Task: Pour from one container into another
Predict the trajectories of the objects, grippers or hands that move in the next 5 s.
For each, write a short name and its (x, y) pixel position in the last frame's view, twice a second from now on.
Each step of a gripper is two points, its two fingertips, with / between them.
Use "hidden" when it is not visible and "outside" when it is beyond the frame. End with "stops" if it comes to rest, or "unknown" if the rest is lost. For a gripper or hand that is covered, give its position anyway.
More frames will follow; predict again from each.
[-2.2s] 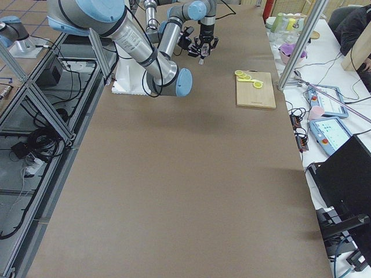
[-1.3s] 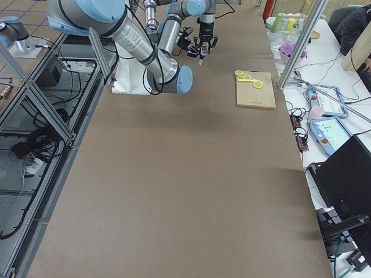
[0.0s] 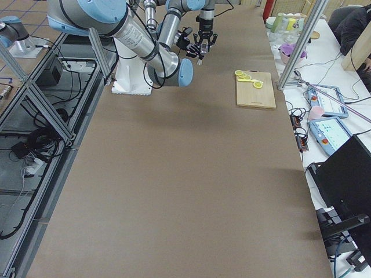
metal jigger: (200, 57) (200, 57) (200, 56) (200, 56) (200, 54) (201, 48) (202, 43) (201, 39) (201, 37) (202, 35) (205, 36)
small clear glass cup: (204, 47) (206, 48) (207, 48) (207, 51) (205, 60) (201, 74) (198, 88) (199, 105) hidden hidden hidden
robot's left gripper: (204, 58)/(202, 59) (204, 58)/(202, 59) (204, 57)/(202, 59) (204, 57)/(202, 59) (203, 56)/(202, 57) (203, 54)/(202, 56) (204, 46)/(203, 47) (203, 41)/(202, 42) (203, 39)/(202, 40) (204, 37)/(203, 38) (207, 37)/(206, 39)
robot's right gripper: (200, 54)/(207, 53) (200, 54)/(207, 54) (202, 55)/(210, 55) (203, 56)/(211, 55) (201, 63)/(209, 62) (198, 75)/(206, 73) (194, 89)/(203, 88) (195, 106)/(204, 106) (195, 120)/(204, 120) (196, 130)/(204, 130) (197, 132)/(205, 133)

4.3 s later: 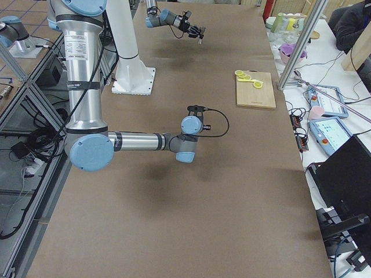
metal jigger: (201, 35) (204, 36) (206, 36) (208, 37) (209, 39) stops
robot's left gripper: (203, 38)/(202, 39) (206, 37)/(205, 38) (209, 38)/(208, 39) (210, 39)/(210, 41) (211, 41)/(211, 42) stops
robot's right gripper: (195, 127)/(203, 127) (197, 132)/(205, 133) (197, 134)/(205, 135) (197, 136)/(205, 137) (197, 136)/(205, 138) (197, 137)/(205, 138) (196, 137)/(205, 138) (197, 136)/(205, 137) (196, 135)/(208, 136) (195, 134)/(210, 136) (196, 135)/(212, 137)

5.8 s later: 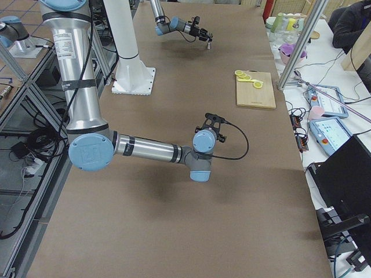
robot's left gripper: (212, 38)/(212, 42) (211, 36)/(211, 40) (210, 35)/(209, 40) (207, 37)/(206, 42) (203, 33)/(201, 38) (201, 29)/(199, 33) (204, 27)/(203, 31) (206, 27)/(206, 30) (209, 26)/(209, 30) (210, 21)/(211, 25) (207, 15)/(208, 19)
robot's right gripper: (204, 130)/(220, 136) (220, 131)/(234, 142) (233, 138)/(244, 153) (237, 155)/(239, 173) (227, 164)/(224, 183) (212, 167)/(207, 186) (213, 168)/(208, 187) (219, 165)/(214, 184) (217, 164)/(212, 183) (216, 165)/(210, 183) (212, 166)/(206, 185)

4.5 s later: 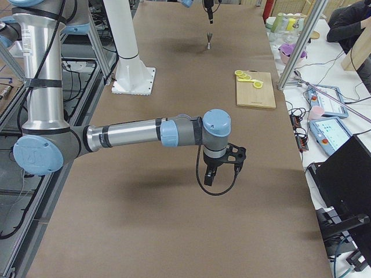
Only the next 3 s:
robot's left gripper: (210, 22)/(211, 26) (207, 15)/(208, 20) (206, 9)/(204, 13) (205, 8)/(202, 12) stops

